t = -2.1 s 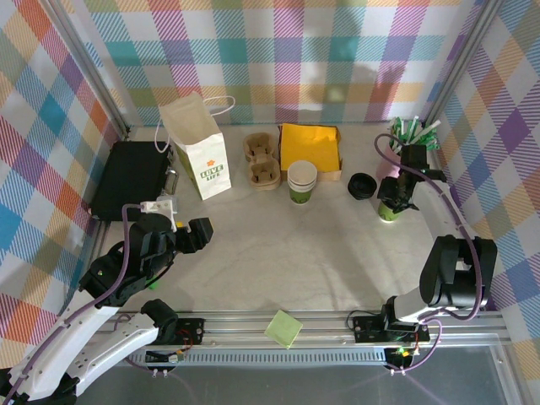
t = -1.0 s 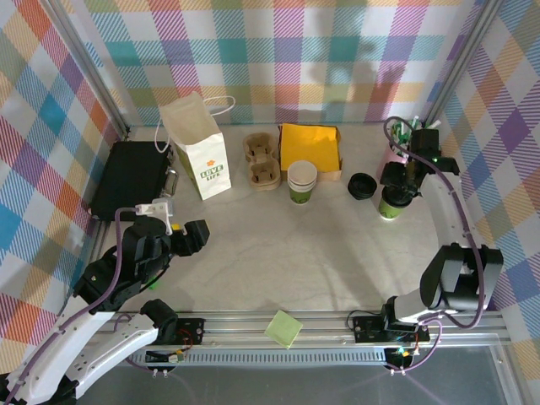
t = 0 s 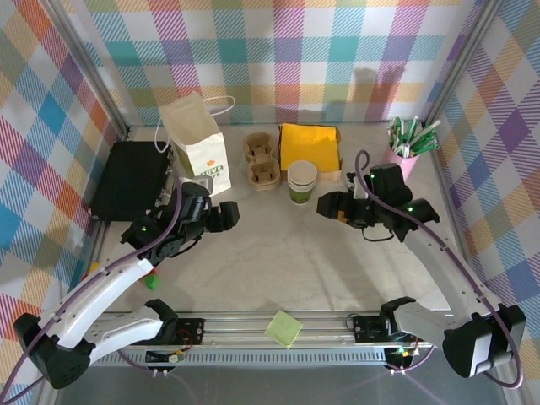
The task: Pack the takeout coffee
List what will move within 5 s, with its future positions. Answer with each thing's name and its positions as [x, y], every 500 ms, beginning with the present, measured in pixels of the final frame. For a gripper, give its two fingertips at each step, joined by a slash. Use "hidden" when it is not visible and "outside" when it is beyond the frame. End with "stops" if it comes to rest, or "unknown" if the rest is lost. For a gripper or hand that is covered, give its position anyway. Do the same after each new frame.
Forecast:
brown cardboard cup carrier: [262, 159] [262, 159] [262, 159] [262, 159] [262, 159] [262, 159] [263, 158] [265, 155] [265, 143] [266, 135] [270, 147]
robot's left gripper: [207, 210]/[232, 208] [222, 193]/[247, 190] [242, 187]/[264, 184] [246, 183]/[262, 180] [246, 180]/[258, 177] [247, 179]/[256, 177] [250, 177]/[254, 176] [253, 174]/[254, 173] [255, 161]/[255, 161] [249, 145]/[249, 145] [250, 171]/[250, 171]
robot's right gripper: [316, 208]/[334, 214] [306, 220]/[323, 224] [305, 225]/[324, 227] [307, 226]/[325, 227] [307, 226]/[325, 228] [307, 227]/[326, 228] [307, 226]/[326, 228] [308, 226]/[327, 227] [313, 222]/[334, 223] [321, 222]/[348, 223] [328, 218]/[357, 214]

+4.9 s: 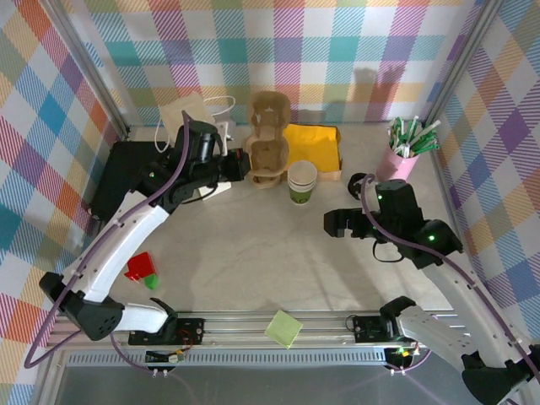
brown cardboard cup carrier: [268, 134] [275, 198] [280, 219] [287, 231] [289, 234] [289, 235] [289, 235] [290, 234] [293, 234] [296, 234] [298, 232]
robot's left gripper: [248, 161]/[249, 161] [251, 216]/[251, 216] [254, 233]/[254, 233] [263, 243]/[263, 243] [265, 242]/[266, 243] [266, 243]/[266, 243] [266, 244]/[266, 244] [267, 242]/[267, 242] [253, 211]/[267, 218] [211, 168]/[232, 167] [174, 149]/[195, 141]
robot's right gripper: [326, 219]/[354, 217] [327, 212]/[352, 206] [306, 224]/[328, 216] [285, 234]/[306, 220] [285, 237]/[303, 225] [288, 238]/[302, 228] [288, 238]/[302, 228] [289, 236]/[299, 228] [293, 235]/[302, 228] [298, 234]/[308, 227] [299, 233]/[309, 226]

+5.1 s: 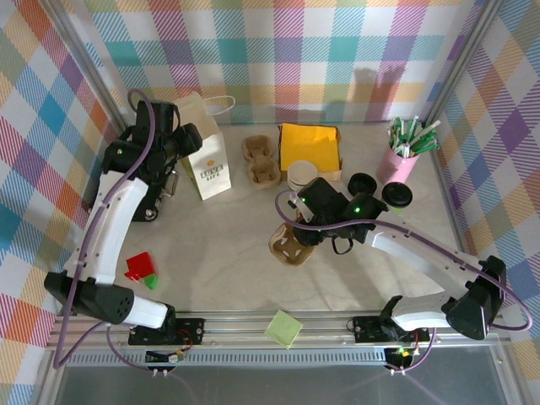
white printed paper bag: [197, 146] [197, 146] [200, 149] [203, 152] [214, 166] [237, 199] [256, 225] [261, 226] [263, 226] [267, 228] [272, 226]
brown cardboard cup carrier: [299, 232] [300, 233] [303, 233] [306, 234] [312, 229] [322, 217] [323, 208] [286, 212] [273, 212] [278, 207] [278, 207]
robot's left gripper: [170, 146]/[191, 137] [160, 134]/[180, 126] [164, 140]/[175, 135] [174, 136]/[174, 136] [180, 157]/[180, 157] [208, 199]/[208, 199] [232, 208]/[233, 208] [241, 210]/[241, 210] [244, 210]/[244, 210] [248, 210]/[248, 210] [251, 208]/[251, 208]
robot's right gripper: [300, 233]/[310, 226] [301, 234]/[311, 226] [302, 234]/[312, 227] [304, 234]/[314, 227] [311, 234]/[321, 227] [320, 223]/[331, 215] [321, 203]/[333, 193] [280, 214]/[288, 204] [270, 214]/[277, 206] [273, 208]/[281, 202] [275, 208]/[282, 202]

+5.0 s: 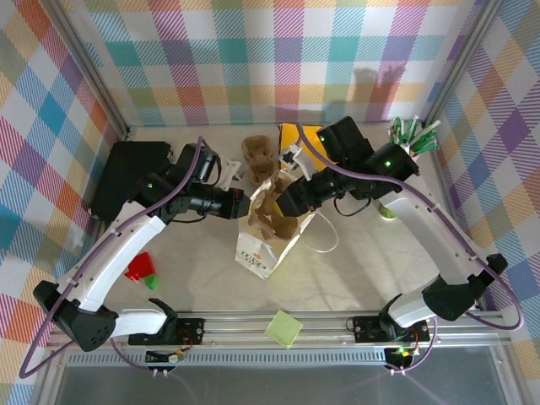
white printed paper bag: [272, 226] [278, 235] [282, 236] stops
brown cardboard cup carrier: [278, 207] [283, 213] [285, 218] [286, 218] [288, 218] [286, 218] [287, 218] [289, 219] [288, 223] [287, 227] [287, 229]
robot's left gripper: [251, 208]/[251, 208] [254, 213]/[254, 213] [258, 214]/[258, 214] [259, 216]/[260, 216] [260, 215]/[260, 216] [262, 215]/[262, 215] [260, 212]/[264, 214] [254, 202]/[261, 206] [252, 206]/[260, 209] [255, 208]/[263, 212] [259, 208]/[267, 211]
robot's right gripper: [275, 208]/[282, 202] [280, 216]/[287, 210] [283, 220]/[290, 214] [287, 215]/[296, 209] [291, 216]/[300, 211] [290, 219]/[300, 214] [290, 217]/[300, 213] [291, 217]/[301, 213] [288, 222]/[297, 217] [290, 228]/[298, 220] [290, 232]/[297, 223]

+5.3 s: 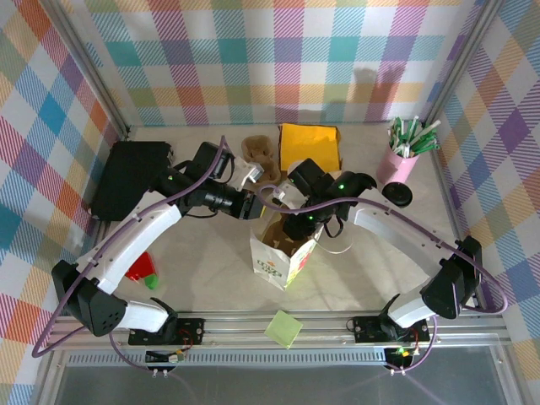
white printed paper bag: [283, 236] [281, 233] [282, 235] [282, 236] [283, 236] [286, 237] [282, 232] [273, 224] [267, 223] stops
brown cardboard cup carrier: [287, 231] [288, 235] [288, 235] hidden hidden [292, 235] [287, 232] [279, 227] [273, 227] stops
robot's left gripper: [262, 211]/[264, 211] [262, 209]/[263, 209] [263, 208]/[263, 208] [262, 207]/[262, 207] [261, 206]/[261, 206] [261, 206]/[261, 206] [260, 204]/[260, 204] [254, 202]/[254, 202] [231, 189]/[244, 189] [264, 201]/[272, 201] [273, 216]/[275, 216]
robot's right gripper: [289, 232]/[296, 223] [288, 238]/[295, 228] [287, 242]/[295, 232] [286, 245]/[294, 235] [284, 246]/[293, 235] [279, 238]/[294, 223] [275, 225]/[295, 211] [268, 213]/[291, 211] [286, 196]/[308, 200] [302, 198]/[319, 205] [303, 204]/[316, 210]

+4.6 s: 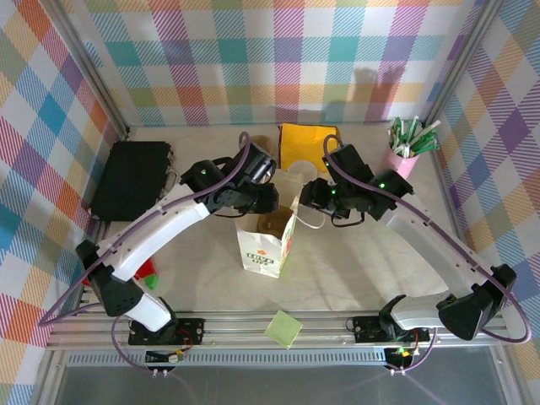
robot's left gripper: [267, 203]/[274, 204] [273, 220]/[275, 220] [273, 228]/[274, 228] [273, 237]/[273, 237] [271, 246]/[271, 246] [268, 253]/[268, 253] [268, 252]/[268, 252] [273, 233]/[273, 233] [272, 230]/[272, 230] [274, 222]/[274, 222] [272, 227]/[272, 227]

